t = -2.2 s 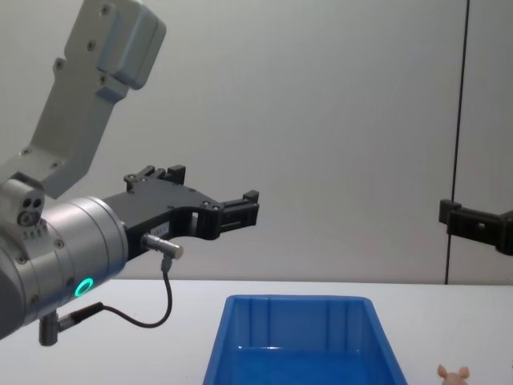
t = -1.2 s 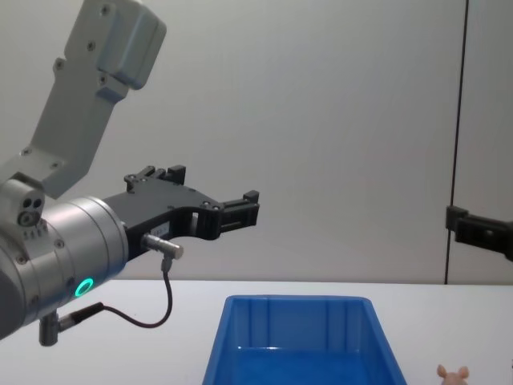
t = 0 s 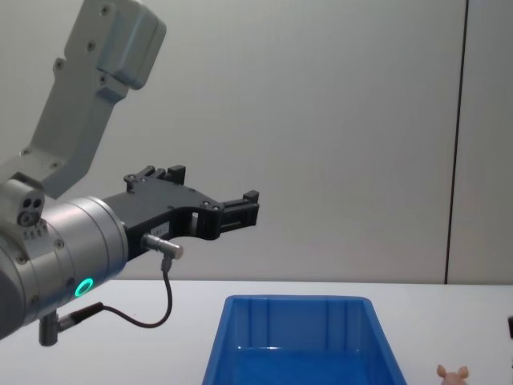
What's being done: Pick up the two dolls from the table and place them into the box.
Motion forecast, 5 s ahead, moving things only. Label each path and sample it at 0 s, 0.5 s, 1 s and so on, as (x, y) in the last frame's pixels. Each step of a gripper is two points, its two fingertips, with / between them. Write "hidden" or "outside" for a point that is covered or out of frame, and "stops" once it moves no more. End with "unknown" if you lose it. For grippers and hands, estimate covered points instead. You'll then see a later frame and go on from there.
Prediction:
brown toy lion: hidden hidden hidden hidden hidden (509, 338) (475, 261) (385, 219) (307, 327) (276, 371) (276, 372)
right gripper: (511, 327)/(511, 303) (509, 375)/(511, 351) outside outside outside (507, 363)/(511, 348) (461, 279)/(486, 267) (373, 238)/(398, 225) (323, 260)/(368, 238) (333, 280)/(387, 254) (382, 298)/(439, 271)

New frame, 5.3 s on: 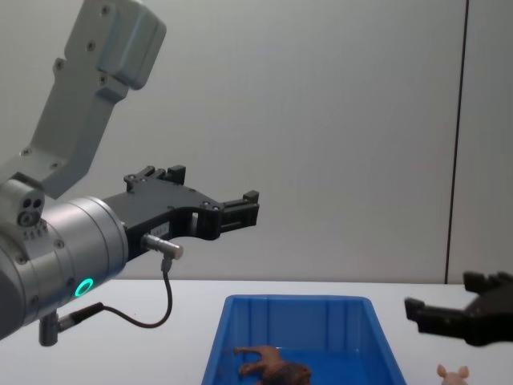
brown toy lion: (276, 372) (276, 372) (276, 372) (276, 372) (276, 372) (276, 372) (276, 372) (275, 372) (269, 370) (265, 373) (265, 373)
pink toy pig: (454, 381) (454, 381) (453, 381) (450, 382) (447, 382) (449, 357) (435, 295) (375, 265) (323, 369) (303, 383) (303, 383)
right gripper: (411, 309)/(470, 282) (426, 355)/(485, 325) outside outside outside (444, 365)/(470, 361) (428, 312)/(454, 299) (371, 262)/(400, 247) (336, 274)/(379, 252) (358, 266)/(413, 237) (404, 257)/(458, 228)

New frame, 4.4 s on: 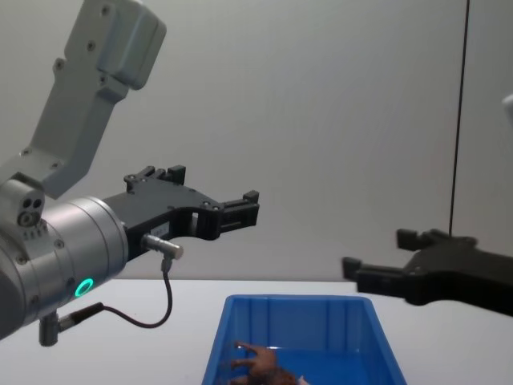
blue toy: hidden hidden hidden hidden hidden hidden hidden hidden (158, 361) (223, 272) (288, 206)
left gripper: (179, 172)/(252, 197) (179, 172)/(252, 198) (158, 195)/(232, 224) (124, 266)/(198, 297) (98, 334)/(170, 368) (99, 377)/(169, 383) (104, 383)/(167, 383) (121, 373)/(163, 379) (147, 348)/(172, 357) (211, 257)/(235, 267) (275, 191)/(299, 200)
right gripper: (348, 268)/(402, 239) (401, 257)/(454, 229) (419, 254)/(473, 225) (423, 253)/(476, 224) stops

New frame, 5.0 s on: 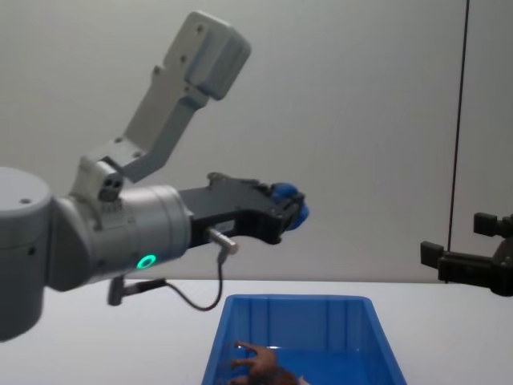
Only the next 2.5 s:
pink toy pig: (303, 383) (303, 383) (303, 383) (303, 383) (303, 383) (323, 383)
blue toy: (288, 206) (281, 192) (255, 205) (251, 223) (254, 231) hidden
left gripper: (275, 191)/(299, 200) (267, 176)/(292, 185) (241, 188)/(267, 198) (237, 205)/(263, 216) (240, 212)/(267, 225) (240, 211)/(278, 241)

